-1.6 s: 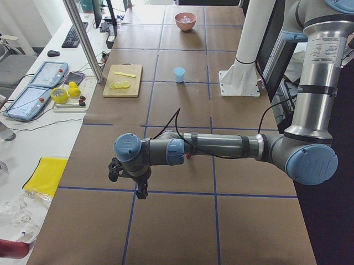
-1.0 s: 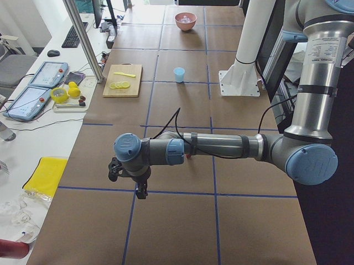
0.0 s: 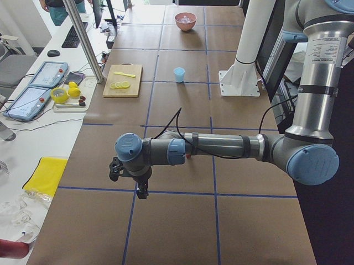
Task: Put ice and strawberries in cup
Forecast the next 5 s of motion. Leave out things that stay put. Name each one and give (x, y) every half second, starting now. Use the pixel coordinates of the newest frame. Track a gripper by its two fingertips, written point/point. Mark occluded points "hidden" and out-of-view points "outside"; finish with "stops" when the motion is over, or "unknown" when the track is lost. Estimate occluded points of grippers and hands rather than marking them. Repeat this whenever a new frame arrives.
clear ice cube: (184, 22) (184, 22) (184, 22) (184, 22) (184, 22) (184, 22) (184, 22) (184, 22) (183, 21) (183, 20) (176, 17)
robot's right gripper: (174, 2)/outside (178, 9)/(175, 5) (181, 13)/(178, 9) (182, 17)/(179, 13) (184, 20)/(181, 17) (184, 21)/(181, 18) (184, 21)/(182, 18) (185, 22)/(182, 19) (184, 21)/(183, 20) (183, 20)/(182, 19) (179, 15)/(177, 14)

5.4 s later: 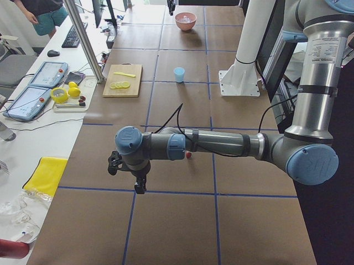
clear ice cube: (171, 15) (174, 33) (177, 52) hidden hidden hidden hidden hidden hidden hidden hidden
robot's left gripper: (144, 190)/(148, 170) (145, 190)/(148, 169) (145, 190)/(148, 169) (145, 190)/(148, 170) (145, 190)/(148, 170) (145, 190)/(148, 170) (144, 189)/(147, 169) (143, 188)/(146, 168) (142, 184)/(145, 164) stops
robot's right gripper: (172, 16)/(171, 14) (170, 32)/(169, 31) (175, 53)/(174, 51) (179, 64)/(179, 61) (180, 68)/(180, 65) (180, 70)/(180, 67) (180, 71)/(179, 63) (176, 53)/(175, 46) (177, 36)/(175, 29) (179, 23)/(176, 17) (181, 12)/(176, 6)

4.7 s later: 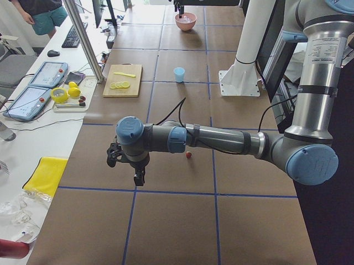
robot's right gripper: (180, 18)/(176, 12) (181, 11)/(176, 5) (183, 12)/(177, 7) (186, 15)/(180, 11) (185, 16)/(181, 13) (185, 16)/(182, 14) (186, 17)/(182, 14) (186, 17)/(183, 14) stops

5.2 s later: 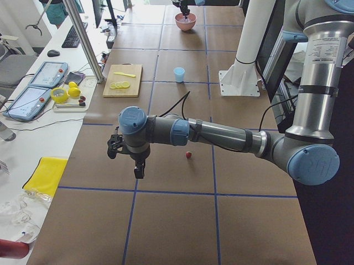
clear ice cube: (186, 20) (185, 18) (181, 23) (177, 29) (173, 35) (176, 51) (180, 68) hidden hidden hidden hidden
robot's right gripper: (187, 18)/(184, 16) (185, 17)/(184, 16) (181, 13)/(179, 11) (171, 15)/(169, 14) (172, 33)/(171, 32) (179, 55)/(179, 53) (180, 69)/(180, 66) (180, 71)/(180, 68) (180, 70)/(179, 64) (179, 50)/(178, 43) (180, 33)/(179, 27)

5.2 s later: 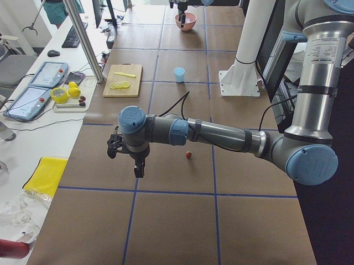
robot's right gripper: (182, 27)/(180, 21) (185, 18)/(183, 13) (186, 18)/(184, 12) (187, 19)/(185, 13) (188, 20)/(186, 15) (188, 21)/(186, 16) (189, 21)/(187, 17) (190, 22)/(188, 18) (190, 22)/(188, 18) (189, 21)/(188, 19) (188, 16)/(187, 14)

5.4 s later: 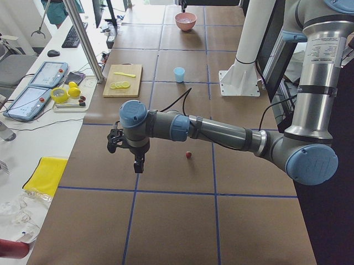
robot's left gripper: (141, 170)/(143, 151) (141, 171)/(144, 151) (142, 171)/(144, 152) (142, 172)/(145, 152) (143, 172)/(145, 153) (142, 171)/(145, 152) (142, 167)/(145, 148) (151, 158)/(154, 141) (165, 158)/(166, 143) (173, 157)/(173, 143) (182, 157)/(181, 143)
robot's right gripper: (184, 12)/(183, 11) (176, 20)/(175, 19) (174, 42)/(173, 40) (177, 61)/(177, 59) (179, 70)/(179, 68) (179, 72)/(179, 67) (175, 64)/(175, 56) (167, 44)/(168, 38) (163, 27)/(163, 21) (164, 18)/(163, 12) (165, 17)/(163, 12)

